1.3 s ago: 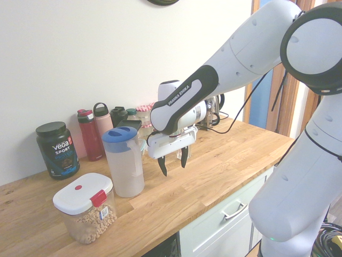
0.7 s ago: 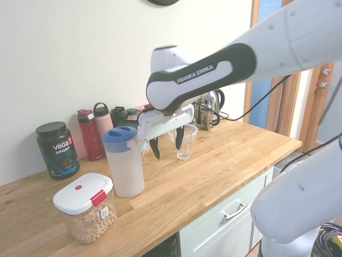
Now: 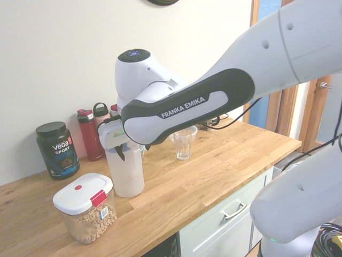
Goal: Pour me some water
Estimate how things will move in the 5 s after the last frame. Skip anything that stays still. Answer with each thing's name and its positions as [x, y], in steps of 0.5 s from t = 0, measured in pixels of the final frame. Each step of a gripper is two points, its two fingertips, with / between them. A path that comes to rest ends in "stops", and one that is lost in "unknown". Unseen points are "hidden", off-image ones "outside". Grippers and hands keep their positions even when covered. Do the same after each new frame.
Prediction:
translucent pitcher with blue lid: [125, 162] [125, 162] [125, 161] [123, 159] [120, 158] [133, 144] [168, 144] [193, 140] [212, 134] [208, 122] [207, 116]
white gripper with black fingers: [124, 161]/[147, 151] [123, 160]/[144, 151] [125, 160]/[140, 151] [126, 159]/[137, 151] [126, 158]/[134, 150] [146, 137]/[154, 128] [184, 133]/[188, 123] [210, 130]/[211, 121] [227, 123]/[226, 115] [221, 110]/[219, 104] [218, 105]/[216, 100]

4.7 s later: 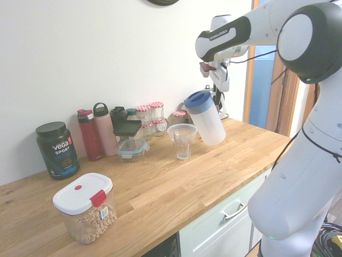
translucent pitcher with blue lid: [205, 117] [208, 116] [206, 122] [205, 120] [201, 125] [202, 120] [200, 108] [199, 105] [175, 115] [127, 127] [117, 148]
white gripper with black fingers: [216, 105]/[215, 100] [218, 106]/[216, 101] [215, 113]/[213, 107] [213, 112]/[211, 106] [210, 116]/[208, 111] [211, 111]/[209, 106] [209, 94]/[207, 89] [210, 90]/[209, 84] [190, 101]/[194, 93] [143, 118]/[150, 110] [129, 139]/[136, 132]

